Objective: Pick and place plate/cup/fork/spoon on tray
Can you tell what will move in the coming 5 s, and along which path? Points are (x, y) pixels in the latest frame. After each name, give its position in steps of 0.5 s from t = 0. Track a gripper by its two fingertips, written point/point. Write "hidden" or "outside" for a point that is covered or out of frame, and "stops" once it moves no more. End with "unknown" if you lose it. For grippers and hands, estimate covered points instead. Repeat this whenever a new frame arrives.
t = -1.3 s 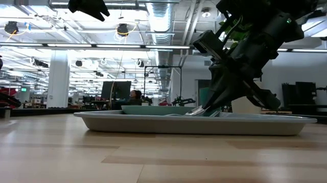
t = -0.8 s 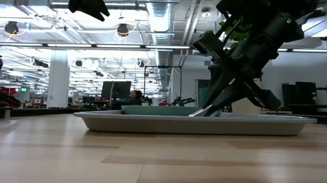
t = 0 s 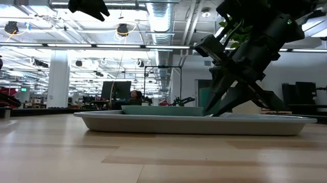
robot's left gripper: (104, 21)/(109, 17) (104, 21)/(109, 17) (108, 18)/(112, 13) (122, 8)/(125, 1) (110, 29)/(111, 18) (99, 54)/(99, 43) (98, 59)/(97, 49) (96, 65)/(96, 55) (92, 67)/(93, 58) (91, 56)/(90, 45) (91, 56)/(91, 45)
robot's right gripper: (207, 109)/(215, 116) (209, 111)/(217, 117) (209, 49)/(213, 56) outside (257, 13)/(254, 21) (256, 36)/(254, 42) (253, 47)/(252, 52) stops

